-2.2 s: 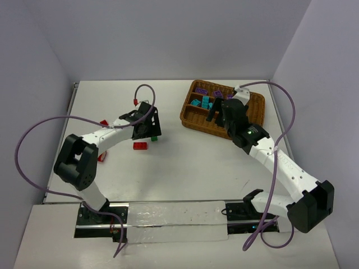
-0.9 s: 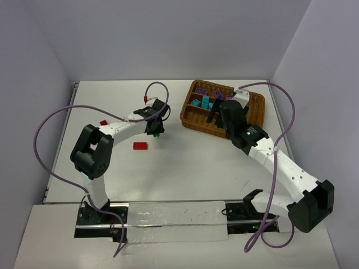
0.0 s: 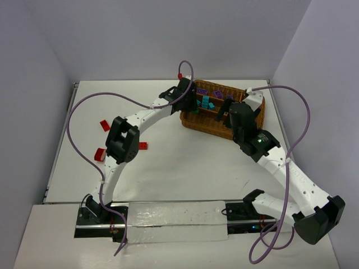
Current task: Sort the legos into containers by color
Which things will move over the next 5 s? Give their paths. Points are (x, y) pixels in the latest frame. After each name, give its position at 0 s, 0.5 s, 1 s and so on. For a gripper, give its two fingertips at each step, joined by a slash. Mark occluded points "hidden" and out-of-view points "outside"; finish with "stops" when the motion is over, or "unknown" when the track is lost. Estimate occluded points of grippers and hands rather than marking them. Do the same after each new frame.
small green lego brick: (195, 111) (203, 119) (204, 121) stops
square green lego brick: hidden hidden (126, 122) (126, 122) (127, 122) hidden hidden (199, 119) stops
robot's left gripper: (192, 108)/(198, 108) (184, 110)/(199, 108) (123, 114)/(140, 108) (116, 126)/(132, 121) (124, 123)/(129, 121) (158, 111)/(164, 111) (192, 109)/(197, 109) (187, 113)/(202, 113) (109, 102)/(124, 93) (77, 132)/(91, 119) (80, 133)/(95, 121)
robot's right gripper: (221, 110)/(239, 116) (221, 110)/(239, 116) (220, 111)/(238, 118) (220, 111)/(238, 118) (219, 112)/(237, 118) (219, 112)/(237, 118) (226, 110)/(244, 117) (225, 110)/(244, 118) (186, 125)/(205, 123) (137, 151)/(148, 138) (139, 151)/(149, 139)

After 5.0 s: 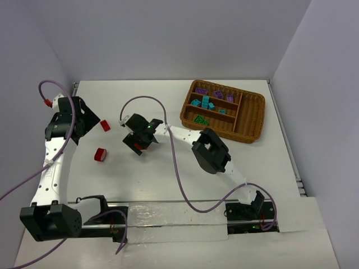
long red lego brick: (140, 146) (142, 145) (180, 124) (236, 118) (244, 120) (243, 120) (243, 120) (243, 120) (243, 120) (243, 120) hidden
short red lego brick: (105, 126) (105, 126) (105, 126) (105, 126) (105, 126) (105, 126) (105, 126) (116, 126) (160, 127) (177, 140) (187, 144)
robot's left gripper: (80, 133)/(95, 121) (80, 133)/(94, 120) (85, 131)/(99, 118) (88, 130)/(102, 118) (89, 131)/(103, 119) (95, 135)/(108, 124) (96, 126)/(109, 116) (103, 128)/(106, 125) (157, 123)/(163, 121) (173, 139)/(181, 138) (166, 140)/(182, 138)
robot's right gripper: (139, 151)/(149, 139) (140, 146)/(144, 142) (187, 112)/(193, 111) (245, 112)/(251, 116) (245, 103)/(258, 113) (245, 95)/(259, 105) (241, 97)/(255, 107) (243, 97)/(257, 107) (240, 101)/(255, 111) (237, 114)/(253, 122) (223, 119)/(240, 125)

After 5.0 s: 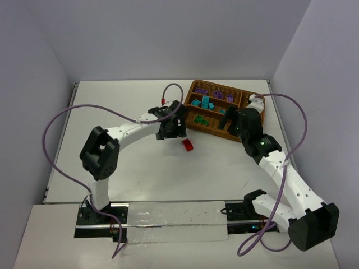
short red lego brick: (187, 145) (187, 145) (188, 146) hidden hidden (248, 124) (246, 127) stops
rounded red lego brick: hidden (100, 155) (100, 155) (100, 155) (100, 155) (100, 155) (100, 155) (101, 155) (107, 154) (121, 145) (200, 114)
robot's left gripper: (164, 138)/(181, 136) (106, 116)/(123, 106) (102, 119)/(119, 110) (98, 121)/(115, 112) (97, 125)/(114, 116) (90, 144)/(106, 133) (87, 152)/(103, 142) (94, 154)/(109, 145) (103, 155)/(114, 149) (117, 143)/(123, 141) (198, 112)/(204, 111)
robot's right gripper: (221, 120)/(238, 126) (187, 147)/(204, 143) (184, 147)/(193, 144) (198, 123)/(205, 122) (248, 116)/(254, 120) (244, 112)/(258, 121) (242, 109)/(256, 118) (241, 104)/(256, 113) (240, 104)/(255, 113) (239, 103)/(255, 113) (258, 103)/(276, 115)

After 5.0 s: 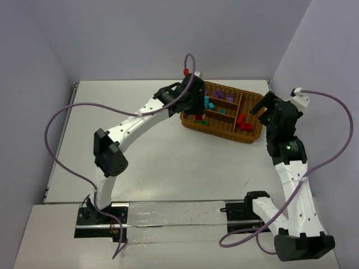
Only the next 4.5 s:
rounded red lego brick: (200, 114) (200, 134) (193, 151) (194, 155) (194, 155) (194, 155) hidden hidden (251, 107) (250, 108)
robot's left gripper: (198, 112)/(205, 111) (195, 134)/(202, 134) (192, 152)/(198, 152) (185, 153)/(202, 153) (136, 121)/(153, 114) (124, 126)/(140, 118) (123, 127)/(139, 119) (121, 126)/(138, 118) (121, 127)/(137, 119) (112, 122)/(129, 114)
robot's right gripper: (258, 103)/(276, 115) (252, 113)/(270, 124) (246, 117)/(264, 127) (243, 120)/(260, 129) (208, 139)/(226, 142) (189, 156)/(205, 154) (194, 144)/(200, 144) (250, 118)/(256, 122) (249, 99)/(262, 109) (246, 97)/(262, 108)

